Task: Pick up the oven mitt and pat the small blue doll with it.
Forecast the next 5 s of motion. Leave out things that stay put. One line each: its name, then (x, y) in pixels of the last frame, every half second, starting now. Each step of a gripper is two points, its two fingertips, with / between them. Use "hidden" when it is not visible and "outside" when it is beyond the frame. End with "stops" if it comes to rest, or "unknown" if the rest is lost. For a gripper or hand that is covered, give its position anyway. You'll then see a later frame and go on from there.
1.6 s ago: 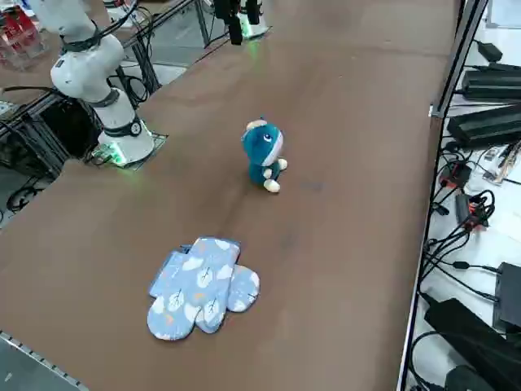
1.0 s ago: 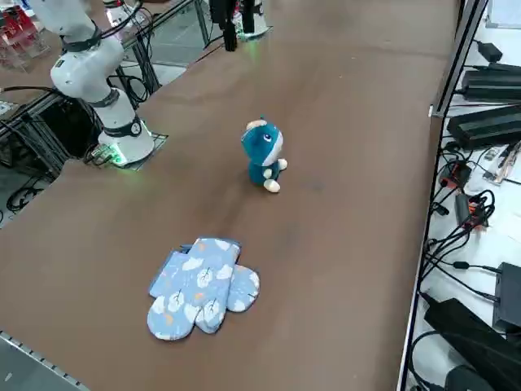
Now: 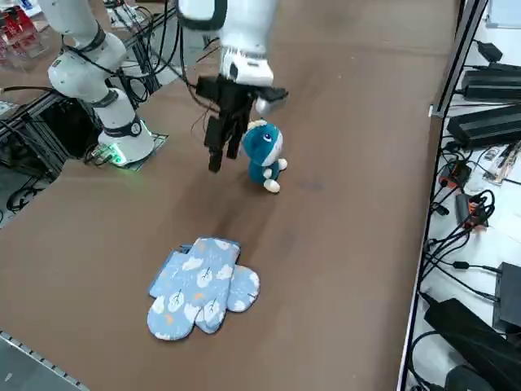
blue patterned oven mitt: (195, 288) (195, 288) (195, 288) (195, 288) (195, 288) (195, 289) (198, 284) (210, 248) (230, 189) (251, 166) (274, 156)
gripper: (212, 172)/(231, 160) (210, 210)/(228, 195) (211, 237)/(227, 221) (208, 251)/(223, 237) (203, 259)/(216, 247) (208, 259)/(212, 256) (204, 256)/(205, 255) (210, 219)/(211, 219) (227, 161)/(228, 160) (247, 139)/(248, 139) (269, 129)/(271, 128)

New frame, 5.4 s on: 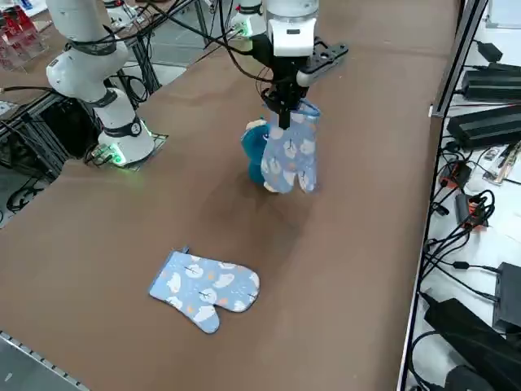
blue patterned oven mitt: (291, 147) (281, 148) (271, 149) (268, 150) (285, 156) (273, 149) (261, 143) (268, 148) (270, 163) (234, 201) (203, 253)
gripper: (285, 126)/(286, 125) (259, 138)/(260, 137) (254, 131)/(255, 131) (271, 130)/(272, 129) (282, 135)/(283, 135) (255, 141)/(256, 140) (255, 125)/(256, 125) (273, 125)/(274, 125) (265, 144)/(266, 143) (228, 179)/(229, 179) (194, 235)/(194, 234)

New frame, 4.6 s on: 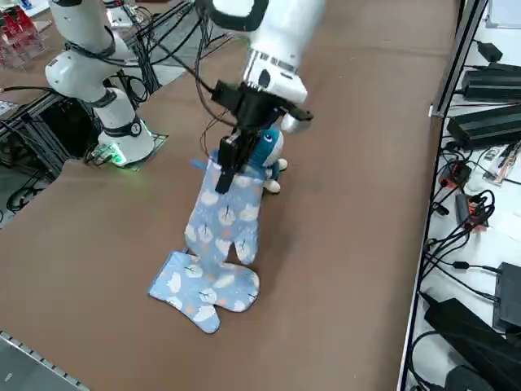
blue patterned oven mitt: (225, 211) (195, 267) (175, 309) (182, 308) (190, 306) (196, 306) stops
gripper: (221, 192)/(222, 192) (185, 247)/(186, 246) (163, 292)/(164, 291) (179, 293)/(179, 292) (201, 275)/(202, 275) (207, 272)/(208, 271) (208, 274)/(210, 271) (213, 267)/(223, 255) (239, 222)/(250, 209) (251, 173)/(266, 159) (263, 126)/(282, 108)

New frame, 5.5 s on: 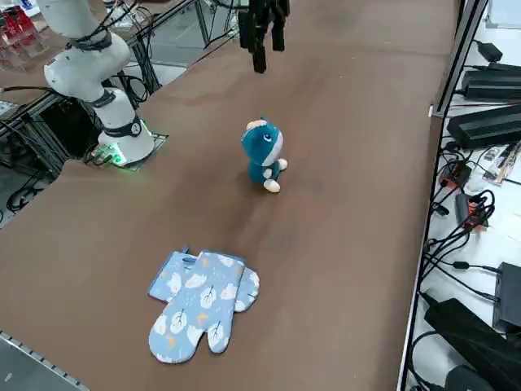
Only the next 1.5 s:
gripper: (260, 73)/(280, 53) (251, 47)/(270, 27) (236, 44)/(254, 25) (238, 40)/(254, 21)

